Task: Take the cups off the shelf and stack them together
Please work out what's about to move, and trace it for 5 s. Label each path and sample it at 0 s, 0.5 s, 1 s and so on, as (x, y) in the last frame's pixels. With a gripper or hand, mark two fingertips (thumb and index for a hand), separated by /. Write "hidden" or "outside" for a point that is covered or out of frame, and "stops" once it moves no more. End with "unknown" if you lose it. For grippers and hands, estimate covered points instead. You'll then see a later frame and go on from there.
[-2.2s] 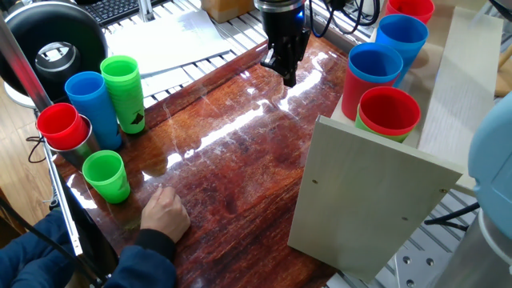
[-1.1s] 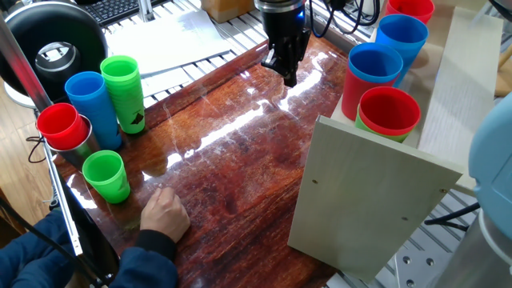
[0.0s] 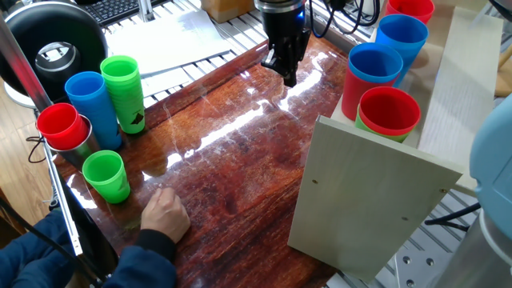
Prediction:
gripper: (290, 86)/(291, 86) (290, 86)/(290, 86) (286, 88)/(286, 87) (282, 84)/(282, 83) (275, 63)/(276, 63) (273, 48)/(273, 47) (274, 45)/(275, 44) (274, 46)/(274, 46) (267, 50)/(267, 50) (282, 62)/(286, 49) (325, 61)/(326, 40)

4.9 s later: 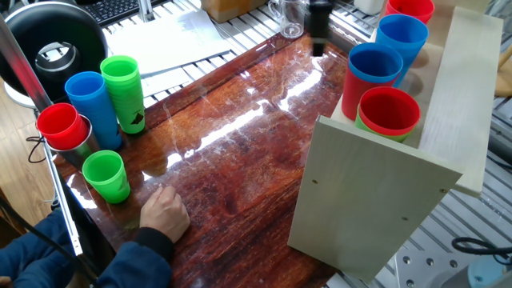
green cup with black mark: (382, 130) (382, 130) (382, 130) (382, 130) (381, 129) (376, 124) (361, 110) (328, 89) (278, 90) (238, 90) (236, 103)
red cup: (385, 121) (385, 121) (385, 121) (385, 121) (384, 120) (379, 115) (364, 101) (330, 80) (280, 82) (239, 83) (237, 96)
red cup: (367, 88) (367, 88) (367, 88) (367, 88) (367, 88) (367, 88) (357, 78) (331, 60) (285, 62) (248, 64) (246, 77)
blue cup: (371, 76) (371, 76) (371, 76) (371, 76) (371, 76) (371, 76) (361, 66) (334, 50) (287, 53) (249, 56) (247, 70)
gripper: (316, 60)/(319, 41) (366, 71)/(363, 50) (384, 84)/(377, 62) (386, 94)/(379, 72) (378, 100)/(372, 78) (371, 95)/(370, 90) (371, 85)/(371, 85) (325, 57)/(326, 56) (263, 50)/(264, 50) (245, 73)/(245, 73) (249, 85)/(249, 85)

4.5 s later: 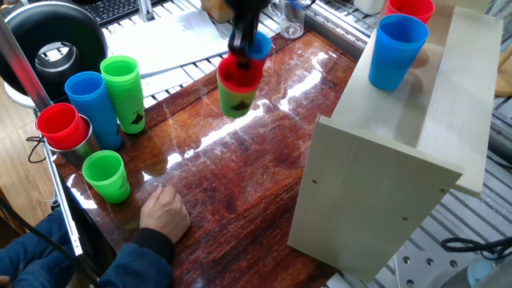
green cup with black mark: (238, 90) (236, 103) (234, 115) (243, 135) (249, 145) stops
red cup: (239, 83) (237, 96) (234, 109) (243, 129) (249, 140) stops
red cup: (248, 64) (246, 77) (244, 90) (250, 109) (254, 119) (255, 123) stops
blue cup: (249, 56) (247, 70) (245, 83) (251, 102) (254, 112) (255, 117) stops
hand on the right: (161, 186)/(171, 190) (161, 186)/(171, 190) (161, 186)/(171, 190) (161, 186)/(171, 190) (161, 186)/(171, 190) (161, 186)/(171, 190) (161, 186)/(171, 190) (161, 186)/(171, 190) (162, 186)/(173, 189) (224, 195)/(256, 211) (281, 205)/(326, 236)
hand on the left: outside outside outside outside outside outside outside outside outside (48, 267)/(66, 249) (82, 261)/(112, 233)
gripper: (244, 69)/(245, 68) (249, 84)/(249, 84) (241, 89)/(241, 88) (248, 113)/(248, 113) (252, 127)/(252, 126) (252, 134)/(254, 124) (252, 132)/(254, 121) (262, 119)/(263, 107) (282, 89)/(282, 78) (286, 77)/(286, 77) (269, 72)/(270, 71)

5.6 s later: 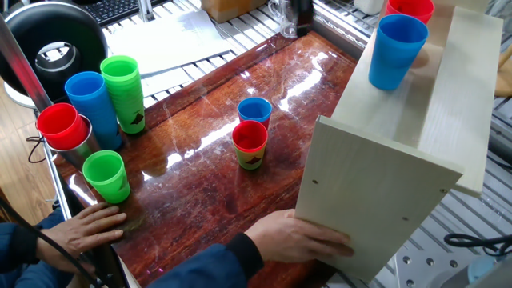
blue cup: (397, 50) (382, 46) (373, 41) (376, 40) (373, 40) (366, 40) (362, 40) (358, 38) (329, 40) (263, 50) (245, 78)
red cup: (406, 21) (389, 18) (375, 14) (375, 14) (368, 14) (355, 14) (350, 11) (344, 6) (318, 8) (258, 19) (242, 48)
light wooden shelf: (396, 140) (393, 130) (392, 125) (399, 124) (398, 123) (392, 121) stops
hand on the right: (299, 211)/(349, 238) (305, 214)/(354, 236) (313, 214)/(362, 232) (322, 215)/(372, 231) (325, 215)/(373, 231) (324, 214)/(370, 230) (321, 217)/(367, 233) (290, 216)/(329, 228) (242, 220)/(268, 227) (198, 235)/(206, 242) (198, 234)/(206, 242)
gripper: (299, 42)/(297, 29) (333, 22)/(328, 6) (360, 16)/outside (371, 8)/outside (380, 15)/outside (378, 24)/(369, 8) (355, 29)/(350, 20) (350, 25)/(350, 25) (325, 24)/(325, 23) (264, 37)/(264, 37) (245, 66)/(245, 65)

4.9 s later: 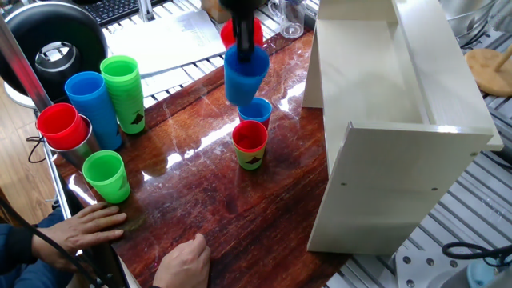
blue cup: (245, 74) (251, 98) (255, 113) (256, 121) (252, 119) (250, 118) (248, 124) (246, 131) stops
red cup: (242, 44) (247, 70) (251, 86) (253, 95) (250, 94) (247, 93) (248, 98) (250, 105) stops
hand on the right: (198, 234)/(206, 242) (198, 234)/(206, 242) (198, 234)/(206, 242) (198, 234)/(206, 242) (198, 235)/(205, 242) (197, 235)/(204, 242) (197, 235)/(204, 242) (197, 235)/(204, 242) (218, 233)/(231, 240) (272, 227)/(300, 236) (315, 222)/(354, 232)
hand on the left: (94, 267)/(122, 233) (94, 267)/(122, 233) (94, 267)/(122, 233) (94, 267)/(122, 233) (94, 267)/(122, 233) (94, 267)/(122, 233) (94, 267)/(122, 233) (94, 267)/(122, 233) (97, 266)/(126, 233) (104, 265)/(134, 233) (110, 263)/(140, 233)
gripper: (245, 60)/(245, 60) (251, 88)/(251, 88) (256, 103)/(256, 102) (255, 108)/(255, 107) (252, 109)/(251, 104) (249, 107)/(249, 104) (252, 117)/(249, 100) (251, 114)/(248, 101) (266, 90)/(266, 90) (284, 73)/(284, 72) (290, 61)/(291, 60)

